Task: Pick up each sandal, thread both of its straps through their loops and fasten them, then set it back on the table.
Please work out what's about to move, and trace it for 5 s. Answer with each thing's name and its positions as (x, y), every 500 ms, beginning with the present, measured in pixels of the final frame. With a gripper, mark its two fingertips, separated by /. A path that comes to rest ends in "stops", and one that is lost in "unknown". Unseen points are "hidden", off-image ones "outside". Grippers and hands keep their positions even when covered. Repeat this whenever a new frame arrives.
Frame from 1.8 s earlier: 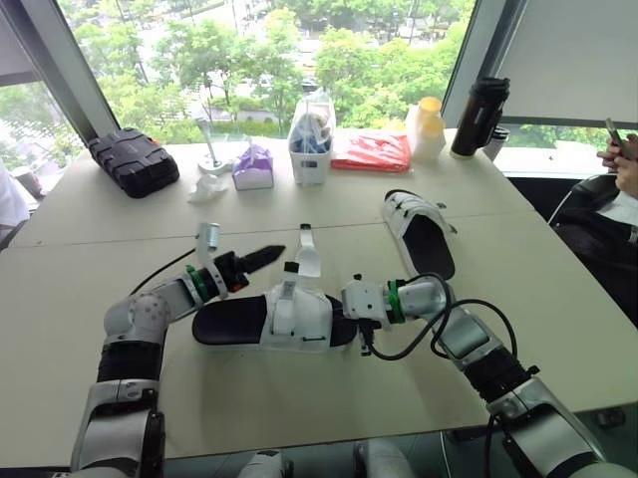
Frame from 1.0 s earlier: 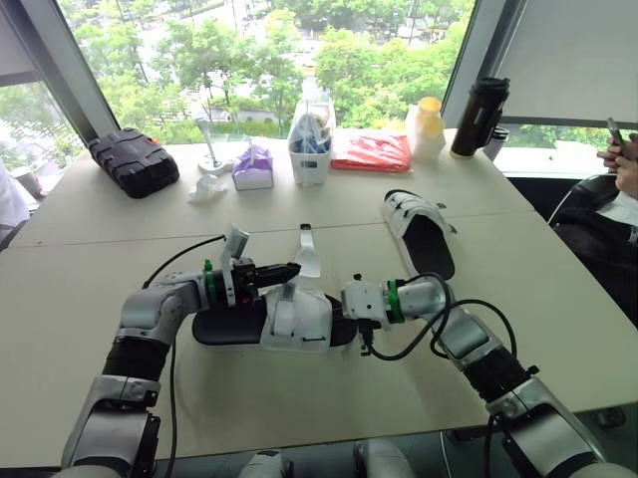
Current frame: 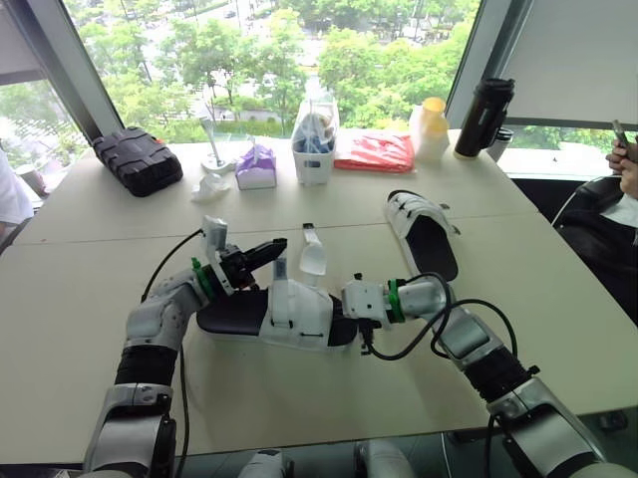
left gripper: (287, 241)/(284, 239) (297, 246)/(294, 243) (292, 275)/(289, 272) (288, 280)/(286, 277) (285, 281)/(283, 278) (288, 291)/(266, 276) (282, 267)/(256, 255) (288, 241)/(269, 239) (306, 235)/(292, 233) (325, 229)/(316, 227) (325, 217)/(321, 216)

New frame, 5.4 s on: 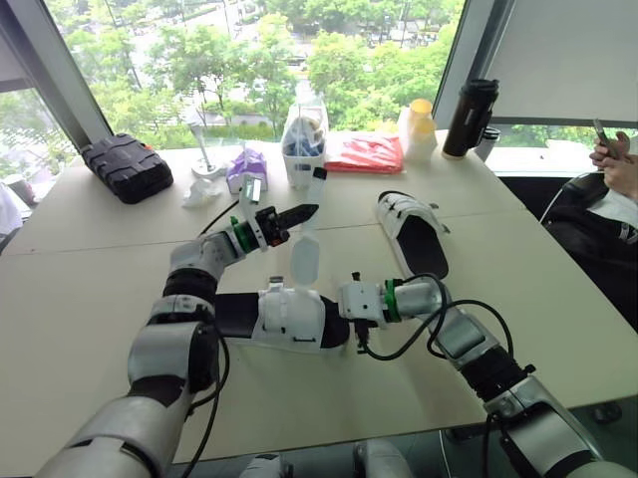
white sandal with black sole: (272, 316) (273, 319) (270, 328) (269, 330) (271, 330) (273, 329) (274, 328) (275, 327) (275, 326) (270, 326) (265, 326)
left gripper: (319, 206)/(316, 205) (310, 300)/(309, 296) (296, 361)/(295, 357) (271, 433)/(286, 376) (286, 450)/(273, 398) (320, 386)/(303, 361) (323, 357)/(311, 340) (326, 328)/(319, 319) (328, 305)/(324, 302) (325, 305)/(321, 302) (322, 306)/(318, 303)

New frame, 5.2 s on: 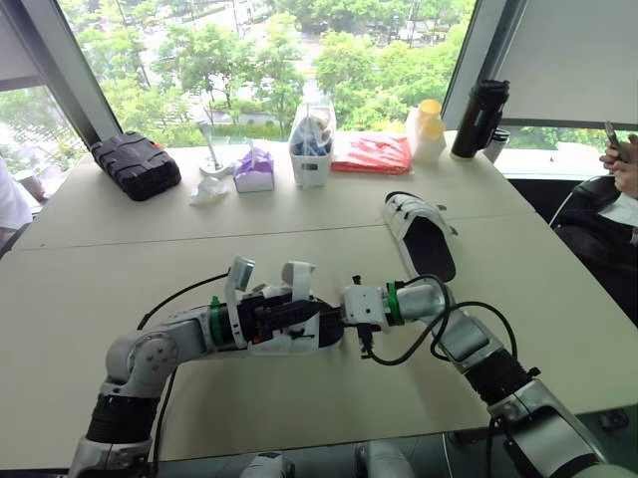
white sandal with black sole: (263, 326) (252, 329) (244, 332) (237, 333) stops
left gripper: (321, 306)/(317, 303) (306, 308)/(302, 306) (290, 304)/(286, 302) (278, 301)/(274, 300) (272, 301)/(268, 299) (267, 300)/(263, 298) (266, 300)/(262, 298) (275, 300)/(270, 297) (281, 301)/(277, 297) (283, 302)/(278, 299) (285, 311)/(280, 308)
right gripper: (318, 318)/(318, 314) (312, 321)/(312, 316) (306, 321)/(306, 316) stops

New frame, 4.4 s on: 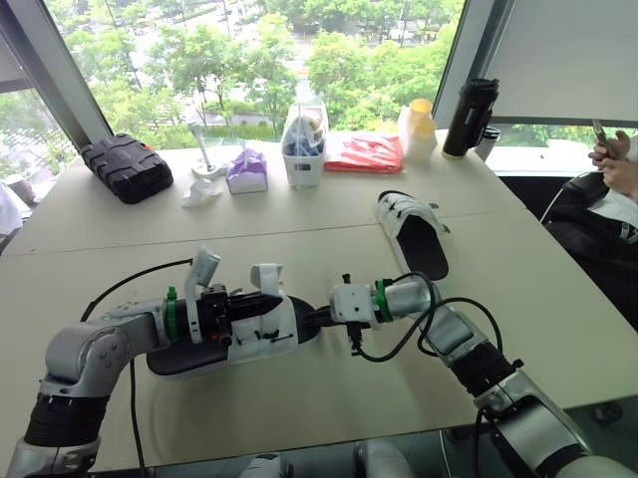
left gripper: (282, 300)/(278, 297) (284, 312)/(279, 308) (288, 311)/(283, 307) (291, 310)/(287, 306) (293, 308)/(289, 305) (291, 305)/(286, 301) (292, 307)/(281, 294) (295, 303)/(281, 287) (291, 303)/(282, 295) (293, 304)/(285, 298) (296, 304)/(290, 300)

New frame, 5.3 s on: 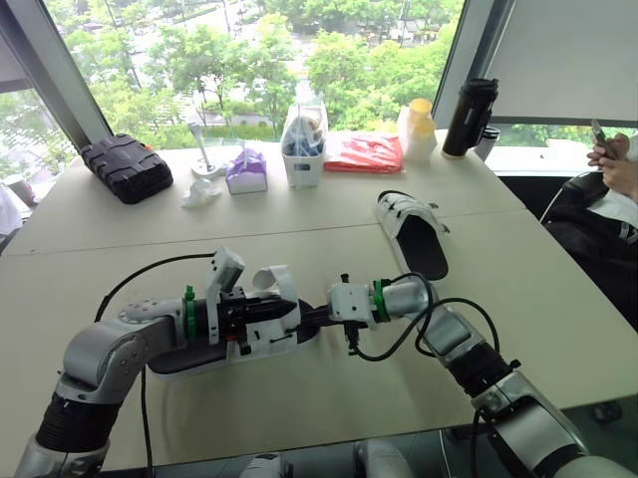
left gripper: (298, 305)/(292, 301) (292, 305)/(286, 301) (283, 305)/(277, 301) (274, 305)/(267, 297) (279, 305)/(268, 287) (294, 310)/(278, 282) (295, 316)/(279, 282) (293, 309)/(282, 288) (289, 298)/(284, 295) (285, 294)/(281, 292) (286, 293)/(282, 291)

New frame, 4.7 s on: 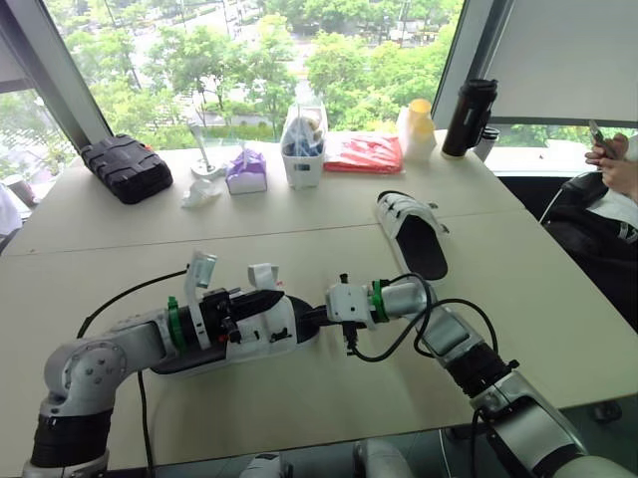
left gripper: (284, 293)/(280, 291) (288, 293)/(284, 291) (291, 295)/(287, 293) (288, 290)/(284, 289) (289, 295)/(285, 293) (286, 297)/(282, 295) (288, 303)/(284, 300) (292, 302)/(288, 299) (290, 306)/(287, 302) (291, 309)/(288, 305) (293, 310)/(290, 307)

